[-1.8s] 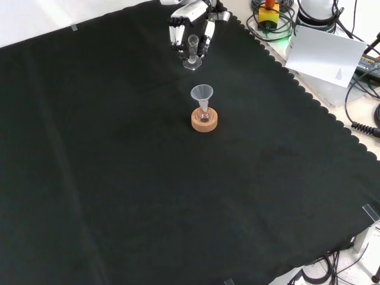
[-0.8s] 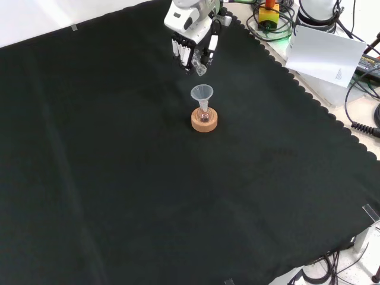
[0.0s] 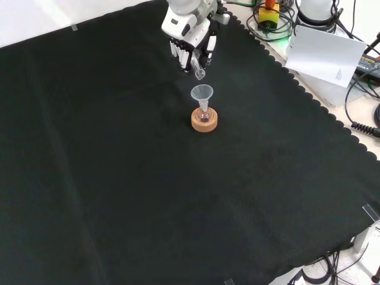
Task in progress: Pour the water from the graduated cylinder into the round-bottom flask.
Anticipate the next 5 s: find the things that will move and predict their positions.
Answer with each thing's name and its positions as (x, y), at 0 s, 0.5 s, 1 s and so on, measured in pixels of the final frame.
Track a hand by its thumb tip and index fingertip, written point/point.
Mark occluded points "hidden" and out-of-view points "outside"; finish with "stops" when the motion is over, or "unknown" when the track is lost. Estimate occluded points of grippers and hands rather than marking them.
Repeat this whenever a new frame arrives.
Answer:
clear graduated cylinder: (194, 61) (194, 59) (201, 62) (197, 56) (199, 60) (202, 65) (202, 67) (201, 67) (202, 68) (200, 68) (199, 67)
white five-fingered robot hand: (203, 64)/(188, 71) (202, 61)/(186, 69) (210, 63)/(194, 71) (205, 57)/(189, 64) (207, 59)/(191, 68) (210, 64)/(194, 74) (210, 66)/(194, 76) (209, 65)/(194, 76) (209, 66)/(194, 77) (207, 65)/(192, 76) (206, 64)/(191, 75)

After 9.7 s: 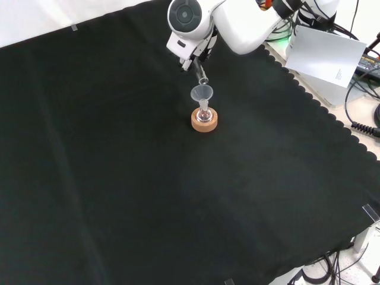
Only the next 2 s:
clear graduated cylinder: (197, 64) (197, 64) (197, 65) (193, 56) (190, 48)
white five-fingered robot hand: (204, 59)/(188, 70) (204, 59)/(188, 70) (204, 60)/(188, 71) (201, 54)/(185, 63) (199, 48)/(182, 55)

